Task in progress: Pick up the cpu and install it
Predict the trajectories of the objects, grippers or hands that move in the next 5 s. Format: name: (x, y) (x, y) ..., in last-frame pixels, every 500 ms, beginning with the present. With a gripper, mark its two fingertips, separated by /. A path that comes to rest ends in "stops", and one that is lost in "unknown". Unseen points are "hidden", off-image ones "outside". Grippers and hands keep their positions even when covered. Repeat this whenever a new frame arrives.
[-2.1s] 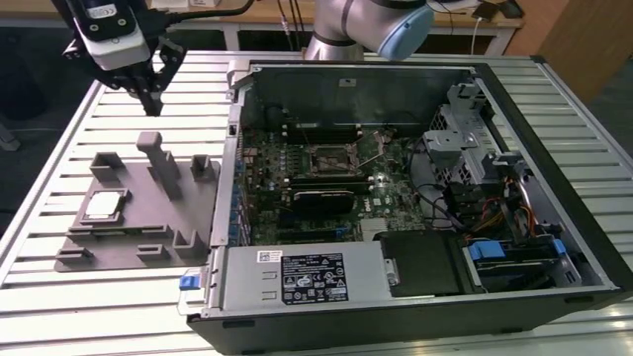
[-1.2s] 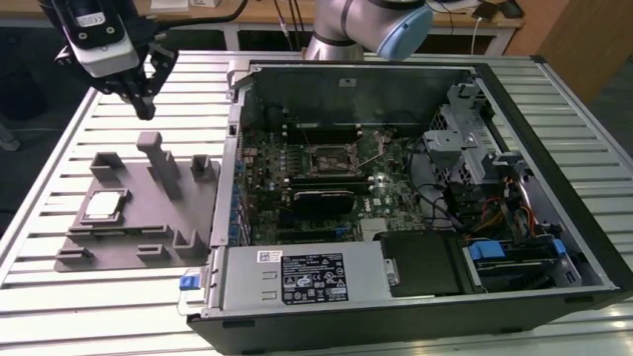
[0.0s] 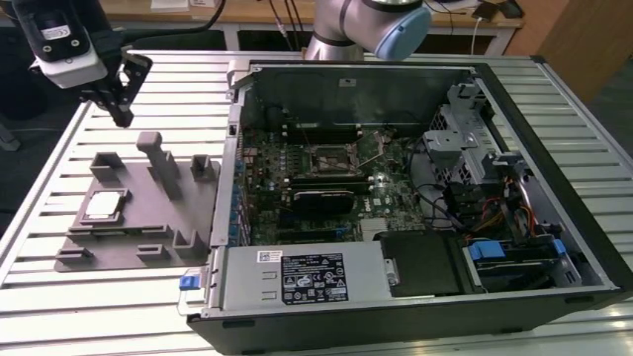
gripper: (132, 127)/(131, 127) (125, 130)/(125, 130) (118, 132)/(117, 132) (113, 135)/(113, 135) (110, 138)/(110, 138) (107, 143)/(107, 143) (105, 147)/(104, 147) (104, 149)/(103, 149) stops

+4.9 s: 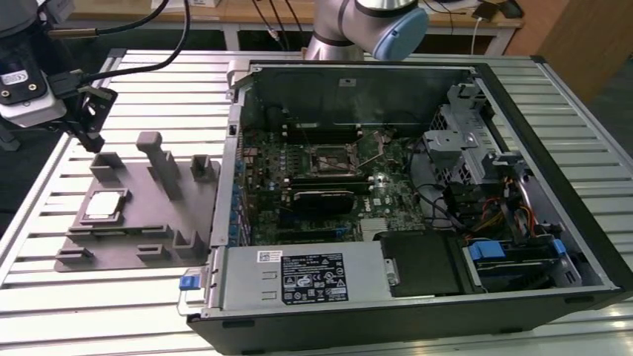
gripper: (103, 151)/(102, 151) (99, 154)/(98, 154) (96, 156)/(96, 156) (96, 159)/(96, 159) (95, 162)/(95, 162) (94, 163)/(93, 163) (92, 165)/(92, 165) (89, 167)/(89, 167) (86, 168)/(85, 168) (82, 170)/(81, 170) (78, 171)/(77, 171)

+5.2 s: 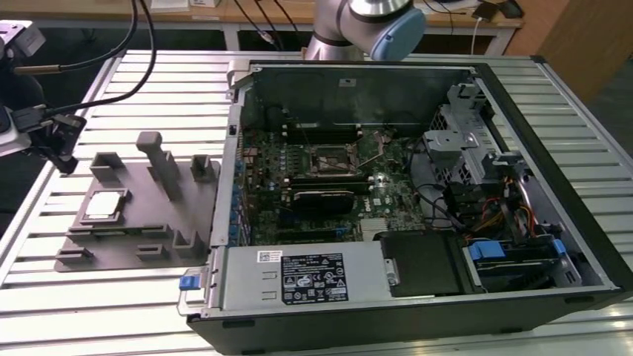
gripper: (76, 172)/(75, 172) (75, 174)/(75, 174) (77, 177)/(77, 177) (79, 181)/(79, 181) (83, 184)/(83, 184) (88, 189)/(87, 189) (92, 193)/(92, 193) (97, 196)/(96, 196) (100, 199)/(100, 199) (104, 201)/(103, 201) (106, 203)/(106, 203)

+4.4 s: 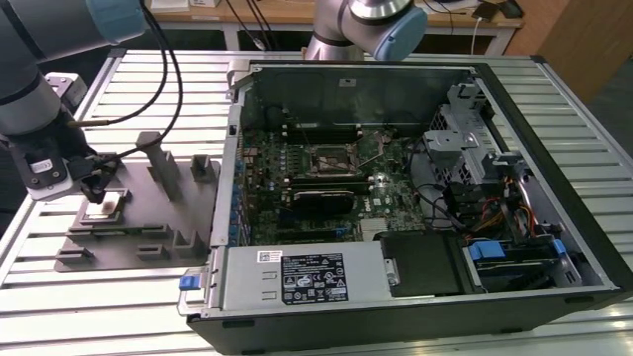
gripper: (103, 201)/(103, 201) (106, 203)/(105, 203) (106, 203)/(106, 203) (111, 204)/(101, 203) (117, 204)/(94, 203) (121, 203)/(90, 202) (121, 204)/(90, 204) stops

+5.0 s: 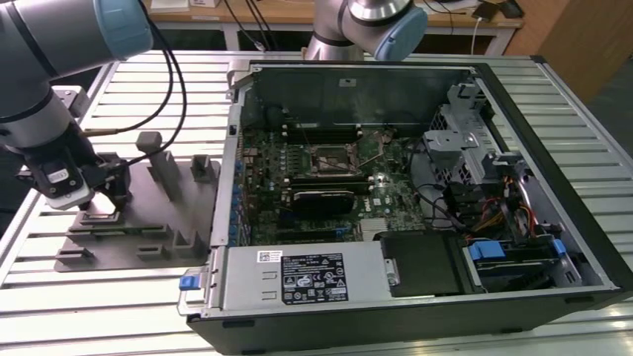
silver square CPU: (103, 205) (103, 205) (103, 205) (103, 205) (102, 204) (100, 201) (97, 198) (93, 194) (89, 189) (85, 185) (81, 180)
gripper: (123, 207)/(92, 208) (123, 207)/(92, 208) (122, 208)/(94, 208) (122, 208)/(94, 208) (121, 206)/(92, 207) (119, 204)/(91, 205) (118, 202)/(88, 203) (115, 199)/(86, 199) (112, 195)/(82, 195) (109, 190)/(78, 191) (105, 185)/(74, 185)

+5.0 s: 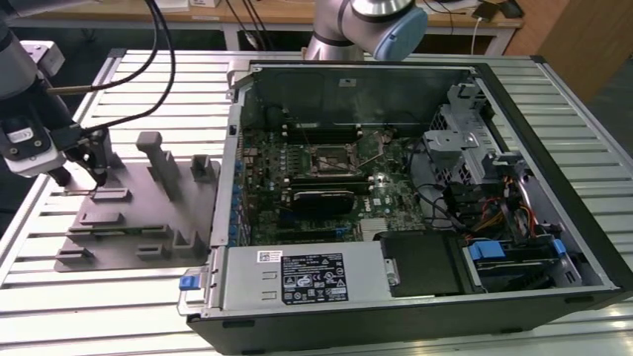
silver square CPU: (81, 180) (76, 174) (72, 168) (68, 163) (64, 158) (60, 153) (55, 147) (50, 141) (45, 134) (41, 128) (37, 122)
gripper: (105, 185)/(74, 185) (102, 180)/(70, 180) (98, 174)/(66, 175) (94, 169)/(61, 170) (91, 164)/(58, 165) (88, 159)/(53, 159) (84, 153)/(49, 154) (80, 146)/(44, 147) (76, 140)/(39, 141) (73, 134)/(36, 134) (68, 126)/(30, 127)

